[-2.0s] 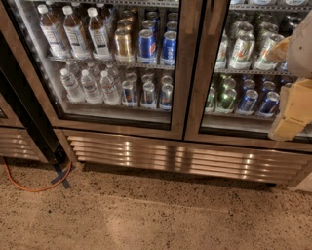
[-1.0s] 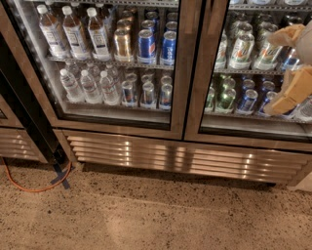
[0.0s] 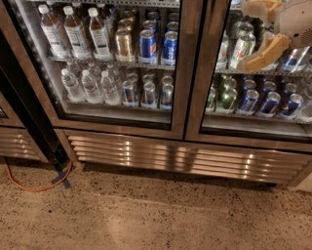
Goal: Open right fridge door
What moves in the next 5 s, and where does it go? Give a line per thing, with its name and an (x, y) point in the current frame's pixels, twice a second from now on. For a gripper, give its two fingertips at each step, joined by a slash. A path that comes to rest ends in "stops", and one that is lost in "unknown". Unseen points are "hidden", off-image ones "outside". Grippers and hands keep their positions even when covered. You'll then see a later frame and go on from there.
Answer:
robot gripper: (239, 68)/(242, 7) (234, 68)/(238, 9) (227, 64)/(234, 9) (222, 55)/(230, 2) (218, 49)/(228, 0) (215, 45)/(225, 0) (211, 45)/(222, 0) (207, 47)/(219, 0) (203, 49)/(215, 0) (199, 41)/(213, 1) (201, 29)/(211, 7)

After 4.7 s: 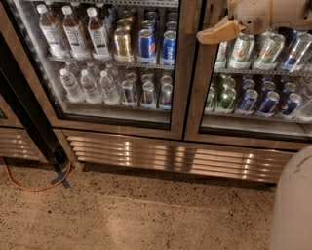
robot gripper: (198, 36)/(212, 2) (203, 25)/(211, 9) (206, 20)/(212, 11) (208, 18)/(213, 11) (210, 16)/(214, 10) (210, 16)/(214, 10) (209, 16)/(213, 10) stops

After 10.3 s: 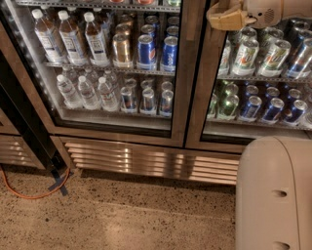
robot gripper: (208, 16)/(211, 10) (209, 17)/(213, 11) (209, 18)/(213, 11) (208, 17)/(212, 11) (208, 17)/(211, 11) (208, 18)/(211, 12) (209, 20)/(212, 13) (210, 21)/(213, 14) (210, 22)/(213, 15) stops

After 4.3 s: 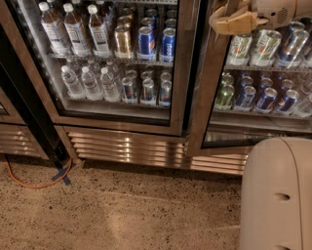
robot gripper: (211, 22)/(214, 16) (212, 22)/(214, 15) (213, 22)/(215, 15) (214, 21)/(216, 14) (214, 21)/(217, 14) (215, 21)/(217, 14) (215, 21)/(218, 14) (216, 20)/(218, 13) (216, 21)/(219, 14) (218, 18)/(220, 11) (221, 9)/(223, 2)

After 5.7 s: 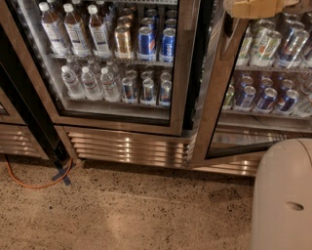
steel-framed glass fridge door: (262, 83) (263, 84) (265, 86) (266, 86) (267, 87) (268, 89) (269, 90) (270, 91) (271, 92) (272, 93) (275, 95)
robot gripper: (225, 7)/(227, 0) (227, 5)/(229, 0) (237, 0)/(239, 0) (236, 0)/(238, 0) outside outside outside outside outside outside outside

